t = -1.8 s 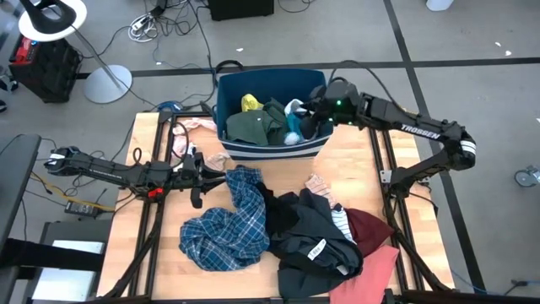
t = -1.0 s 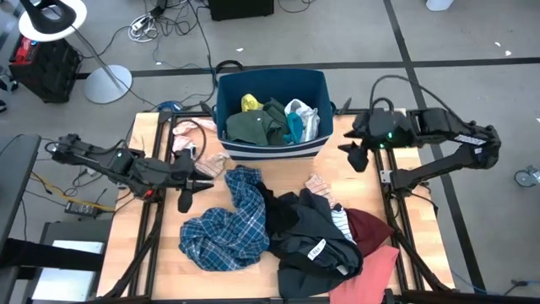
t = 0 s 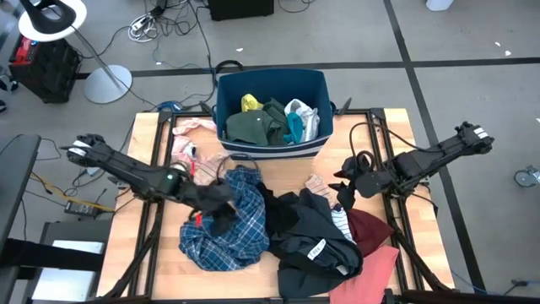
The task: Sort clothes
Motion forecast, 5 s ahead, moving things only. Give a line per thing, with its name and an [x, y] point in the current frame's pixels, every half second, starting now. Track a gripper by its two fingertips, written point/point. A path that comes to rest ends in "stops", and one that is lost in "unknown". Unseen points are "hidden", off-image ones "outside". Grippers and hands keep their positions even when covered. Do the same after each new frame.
blue plaid shirt: [229, 228] [230, 228] [237, 219] [239, 175] [245, 112] [255, 127] [257, 138] [255, 145] stops
robot's left gripper: [236, 213]/[237, 218] [254, 225]/[254, 227] [262, 203]/[262, 203] [225, 102]/[225, 102] [200, 3]/[200, 3] [259, 51]/[259, 51] [281, 105]/[282, 107] [279, 129]/[283, 135] [275, 117]/[279, 123] [260, 90]/[266, 100] [228, 128]/[235, 138]

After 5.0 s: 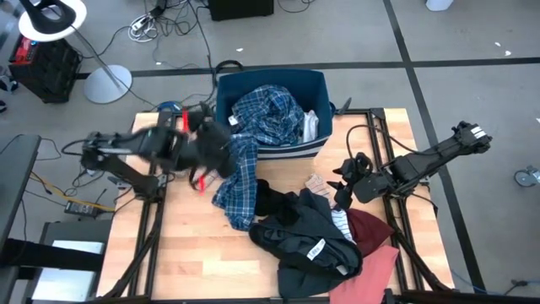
blue plaid shirt: [256, 146] [256, 146] [257, 146] [258, 145] [262, 146] [268, 134] [269, 124] [268, 125] [269, 128] [267, 125] [267, 123]
robot's left gripper: [228, 128]/[235, 138] [220, 163]/[226, 170] [232, 180]/[237, 186] [244, 192]/[247, 198] [261, 196]/[261, 196] [278, 159]/[278, 159] [266, 77]/[266, 77] [269, 109]/[269, 109] [271, 133]/[275, 137] [272, 118]/[276, 123] [266, 113]/[269, 120]

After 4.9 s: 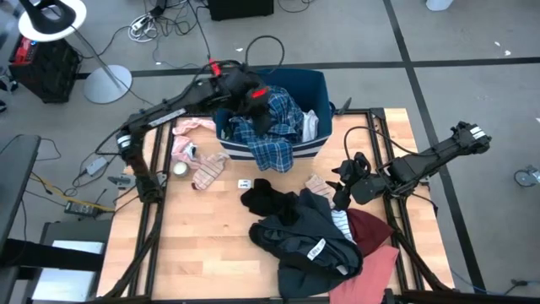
blue plaid shirt: [267, 123] [267, 123] [267, 123] [267, 122] [268, 120] [269, 111] [271, 127] stops
robot's left gripper: [268, 110]/[271, 117] [250, 140]/[253, 147] [251, 157]/[254, 163] [258, 163]/[261, 168] [276, 159]/[278, 164] [293, 133]/[295, 139] [280, 97]/[284, 103] [274, 130]/[276, 137] [271, 141]/[272, 147] [273, 142]/[274, 147] [271, 148]/[271, 152]

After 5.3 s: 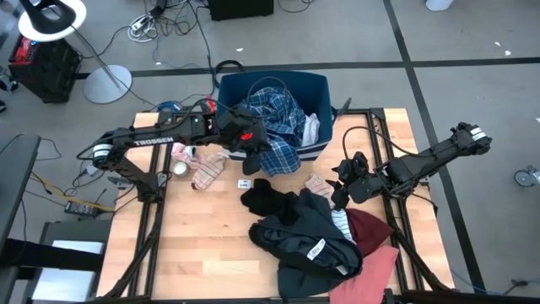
pink sock: hidden hidden [194, 125] [194, 125] [194, 125] [194, 125] [194, 125] [194, 125] [193, 125] [192, 126] [202, 106]
robot's left gripper: [270, 147]/[270, 148] [272, 132]/[272, 132] [265, 95]/[265, 96] [258, 110]/[261, 116] [232, 105]/[236, 112] [199, 113]/[205, 117] [196, 118]/[202, 119] [197, 123]/[203, 123] [202, 124]/[208, 124] [207, 128]/[208, 128] [196, 115]/[196, 115]

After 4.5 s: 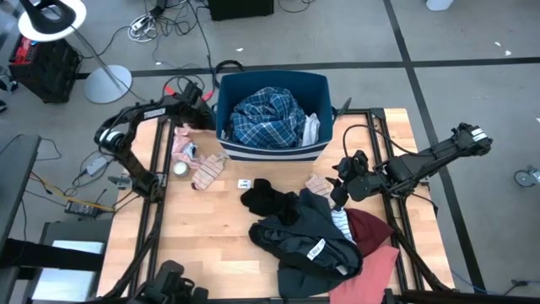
pink sock: [192, 126] [202, 106] [213, 85] [262, 94] [291, 110] [280, 113] stops
robot's left gripper: [207, 128]/[208, 128] [196, 115]/[196, 115] [199, 79]/[199, 79] [257, 74]/[257, 74] [283, 91]/[284, 93] [276, 90]/[278, 95] [233, 109]/[236, 117] [201, 133]/[205, 137] [191, 149]/[197, 152] stops

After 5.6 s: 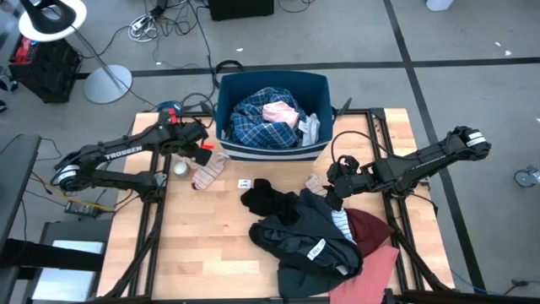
white striped sock: hidden [192, 139] [231, 107] [260, 112] [268, 118] stops
robot's left gripper: [192, 149]/[192, 149] [194, 121]/[194, 121] [221, 86]/[221, 86] [261, 100]/[261, 101] [266, 109]/[269, 113] [219, 105]/[224, 110] [188, 143]/[193, 146] [187, 155]/[192, 159] [187, 158]/[192, 161] [185, 158]/[190, 162] [189, 159]/[189, 159]

